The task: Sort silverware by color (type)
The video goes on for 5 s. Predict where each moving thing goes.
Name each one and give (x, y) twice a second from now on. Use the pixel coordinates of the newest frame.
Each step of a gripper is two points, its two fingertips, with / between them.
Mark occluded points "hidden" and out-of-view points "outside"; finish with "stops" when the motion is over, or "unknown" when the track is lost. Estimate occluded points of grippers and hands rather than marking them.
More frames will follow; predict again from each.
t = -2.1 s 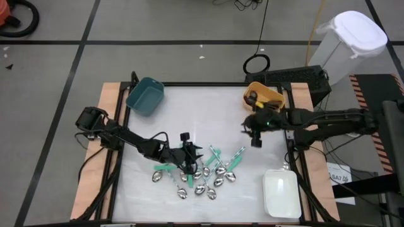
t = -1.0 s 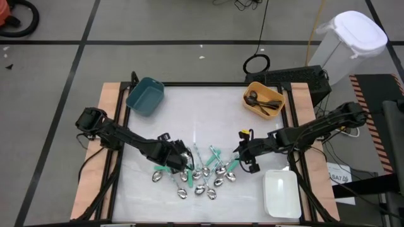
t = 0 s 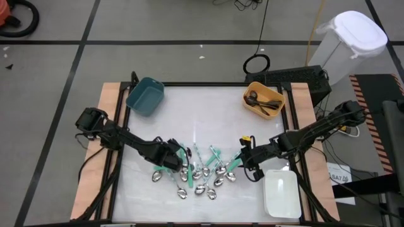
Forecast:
spoon with solid green handle: (166, 165) (171, 159) (176, 153) (187, 149) (208, 155) (219, 161) (221, 163) (221, 162) (215, 156) (213, 153) (213, 153)
spoon with solid green handle: (182, 163) (185, 160) (187, 156) stops
robot's left gripper: (170, 149)/(175, 156) (173, 152)/(175, 154) (181, 143)/(183, 145) (196, 135)/(198, 138) (221, 149)/(223, 152) (229, 153)/(230, 157) (233, 154)/(234, 158) (229, 155)/(231, 159) (219, 153)/(225, 164) (216, 146)/(220, 156) (214, 148)/(218, 161)
robot's right gripper: (237, 166)/(235, 159) (237, 166)/(235, 159) (233, 167)/(230, 160) (228, 168)/(226, 160) (226, 169)/(223, 157) (222, 168)/(219, 155) (221, 168)/(219, 160) (220, 163)/(220, 162) (223, 151)/(223, 150) stops

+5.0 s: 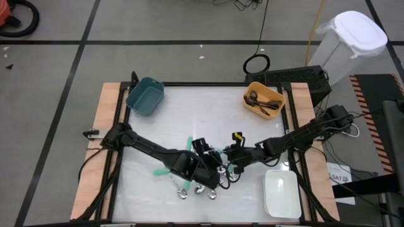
spoon with solid green handle: (213, 153) hidden hidden (213, 149) (204, 138) (185, 120) (165, 109) (153, 103) (146, 99) stops
robot's left gripper: (214, 148)/(218, 161) (213, 146)/(217, 158) (214, 150)/(215, 155) (214, 150)/(215, 154) (198, 139)/(199, 142) (183, 122)/(185, 126) (150, 107)/(153, 110) (139, 101)/(142, 103) (139, 97)/(142, 98) (143, 95)/(147, 97) (139, 99)/(143, 101)
robot's right gripper: (223, 151)/(223, 150) (223, 151)/(223, 151) (223, 151)/(223, 151) (223, 152)/(223, 149) (229, 152)/(229, 145) (232, 150)/(232, 143) (232, 149)/(232, 143) (230, 150)/(229, 143) (231, 150)/(231, 143) stops

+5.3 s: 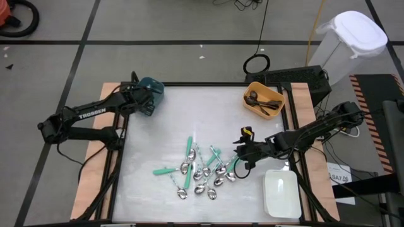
spoon with solid green handle: (172, 170) (172, 170) (172, 170) (172, 170) (172, 170) (172, 170) (175, 170) (182, 169) (186, 168) (188, 164) (189, 159)
spoon with solid green handle: (187, 155) (187, 155) (187, 155) (187, 155) (187, 155) (187, 155) (187, 155) (186, 154) (184, 151) (181, 149) (181, 149)
spoon with solid green handle: (189, 168) (189, 168) (189, 168) (189, 168) (189, 168) (189, 168) (190, 167) (191, 168) (192, 166) (195, 155) (199, 146)
robot's left gripper: (135, 99)/(142, 103) (149, 110)/(158, 116) (168, 138)/(172, 149) (172, 158)/(174, 169) (173, 165)/(175, 176) (173, 167)/(174, 173) (175, 170)/(176, 172) (179, 168)/(179, 170) (184, 168)/(184, 170) (186, 164)/(186, 166) (187, 158)/(188, 160)
robot's right gripper: (233, 149)/(233, 143) (233, 152)/(233, 145) (233, 152)/(232, 145) (233, 152)/(232, 145) (233, 152)/(232, 145) (233, 152)/(232, 145) (234, 155)/(233, 149) (235, 159)/(234, 153) stops

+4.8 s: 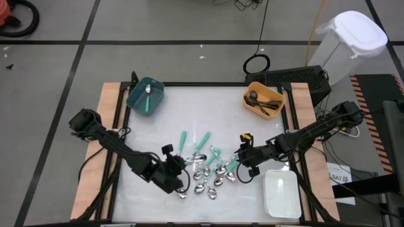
spoon with solid green handle: (189, 161) (189, 156) (190, 133) (175, 118) (160, 104) (145, 89) (148, 98) stops
robot's left gripper: (186, 161)/(187, 164) (187, 156)/(188, 158) (188, 132)/(189, 134) (173, 107)/(175, 109) (146, 95)/(148, 96) (140, 90)/(142, 91) (145, 94)/(148, 95) (150, 95)/(153, 97) (171, 119)/(174, 121) (178, 136)/(181, 139) (183, 148)/(185, 151)
robot's right gripper: (235, 160)/(234, 153) (236, 160)/(234, 153) (236, 160)/(234, 153) (236, 159)/(234, 152) (237, 159)/(235, 152) (233, 156)/(232, 149) (233, 156)/(232, 149) (233, 156)/(232, 149) (230, 161)/(229, 154) (228, 167)/(225, 161) (229, 165)/(227, 159)

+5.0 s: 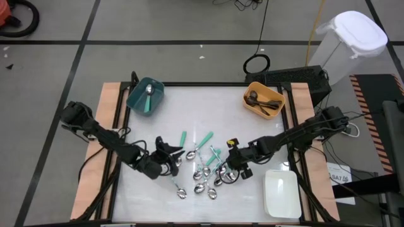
spoon with solid green handle: (228, 171) (227, 172) (229, 171) (229, 171) (231, 172) (235, 180) (235, 188) stops
spoon with green-white patterned handle: (230, 161) (230, 161) (230, 161) (230, 161) (229, 160) (227, 159) (230, 157) (244, 157) (264, 173) (283, 189) (286, 192)
spoon with green-white patterned handle: (222, 164) (220, 165) (219, 165) (219, 165) (220, 165) (223, 171) (226, 176) stops
robot's right gripper: (229, 165)/(227, 159) (228, 166)/(226, 160) (227, 163)/(225, 157) (227, 162)/(225, 158) (227, 159)/(227, 158) (225, 157)/(225, 156) (230, 152)/(230, 151) (244, 151)/(244, 150) (265, 174)/(264, 173) (283, 191)/(283, 190) (286, 194)/(285, 193)

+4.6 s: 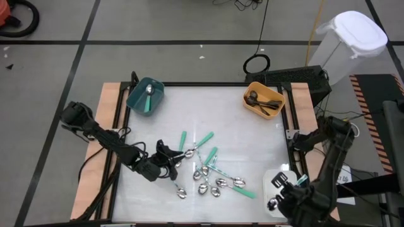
spoon with green-white patterned handle: (287, 192) (286, 192) (283, 190) (279, 194) stops
robot's right gripper: (285, 193)/(284, 192) (286, 193)/(285, 192) (284, 192)/(283, 191) (284, 190)/(280, 187) (262, 193)/(260, 190) (231, 180)/(231, 176) (225, 175)/(228, 169) (224, 177)/(227, 170) (225, 174)/(226, 172) (229, 168)/(229, 167) (234, 168)/(235, 167)

